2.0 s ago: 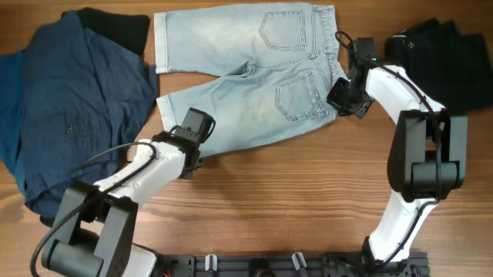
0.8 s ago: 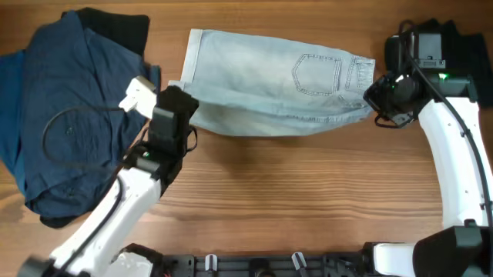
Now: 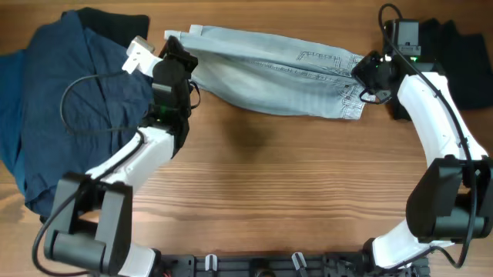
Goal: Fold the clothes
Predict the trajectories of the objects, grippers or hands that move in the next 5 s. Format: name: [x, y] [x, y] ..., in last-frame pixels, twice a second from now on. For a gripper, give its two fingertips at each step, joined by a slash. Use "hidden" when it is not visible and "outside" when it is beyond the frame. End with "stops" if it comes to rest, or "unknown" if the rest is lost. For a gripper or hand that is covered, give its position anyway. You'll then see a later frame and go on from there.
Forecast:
light blue denim shorts: [273, 73] [276, 72] [279, 72] [279, 72] [279, 72] [279, 72] [279, 72] [278, 72] [276, 72] [242, 67] [235, 65]
robot's left gripper: [172, 39]/[172, 38] [163, 25]/outside [180, 48]/[213, 37] [185, 53]/[217, 52] [199, 48]/[202, 49] [198, 68]/[198, 68] [198, 74]/[198, 74] [198, 74]/[198, 74] [199, 74]/[199, 74] [199, 74]/[199, 74] [195, 78]/[203, 78]
robot's right gripper: [364, 78]/[364, 79] [356, 33]/[380, 57] [343, 66]/[374, 81] [360, 77]/[387, 87] [355, 75]/[378, 84] [351, 87]/[371, 94] [351, 91]/[372, 98] [350, 93]/[351, 94] [333, 63]/[335, 64] [244, 54]/[246, 54] [232, 47]/[233, 47]

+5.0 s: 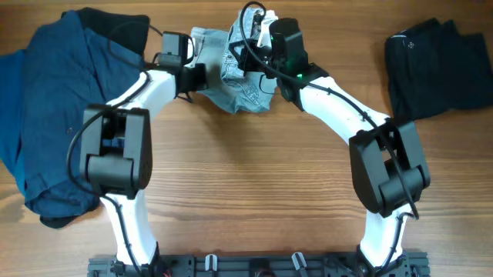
light blue denim shorts: [235, 65] [231, 67] [227, 69] [225, 69] [225, 69] [223, 68] [252, 58] [320, 38] [368, 38] [398, 51] [427, 65]
folded black garment: [440, 70] [440, 70] [440, 70] [440, 70] [440, 70] [440, 70] [440, 70] [440, 70] [441, 72] [444, 76] [446, 79]
robot's left gripper: [195, 78]/[203, 78] [153, 61]/[164, 58] [154, 61]/[164, 59] [161, 66]/[173, 64] [161, 72]/[174, 70] stops
robot's right gripper: [232, 47]/[233, 47] [228, 45]/[229, 45] [209, 53]/[232, 49] [259, 89]/[285, 96] [246, 78]/[272, 91] [243, 74]/[250, 79] [274, 61]/[274, 61] [340, 15]/[341, 16] [422, 11]/[422, 11] [476, 56]/[476, 56] [482, 70]/outside

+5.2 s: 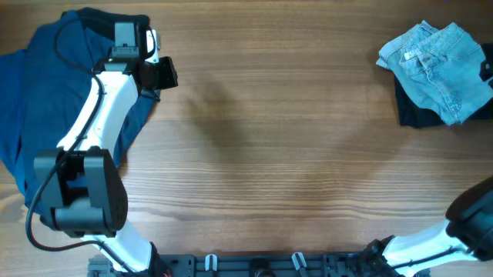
light blue denim shorts: [439, 71] [439, 71] [437, 73] [431, 78] [430, 72] [431, 76] stops
folded black garment: [447, 81] [447, 81] [445, 84] [442, 90] stops
robot's left gripper: [160, 78]/[175, 75] [160, 78]/[175, 75] [160, 80]/[175, 76] [160, 81]/[176, 77] [160, 81]/[176, 78] [160, 80]/[175, 76] [160, 79]/[176, 75] [146, 64]/[181, 57] stops
robot's right gripper: [488, 62]/outside [446, 101]/[460, 127] [438, 112]/[438, 113] [406, 113]/[419, 129] [462, 69]/[482, 94] [455, 67]/[473, 79] [455, 82]/[484, 99] outside [377, 71]/[416, 76] [372, 72]/[408, 80] [358, 121]/[402, 110]

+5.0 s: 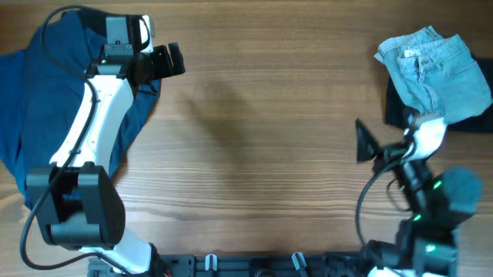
robot's left gripper: [145, 65]/[181, 58] [146, 65]/[181, 58] [146, 65]/[181, 58] [146, 65]/[181, 58] [141, 69]/[180, 67] [134, 136]/[172, 135] [134, 149]/[171, 147] [129, 149]/[167, 147] stops
robot's right gripper: [358, 121]/[402, 110] [348, 148]/[387, 142] [351, 146]/[392, 140] stops

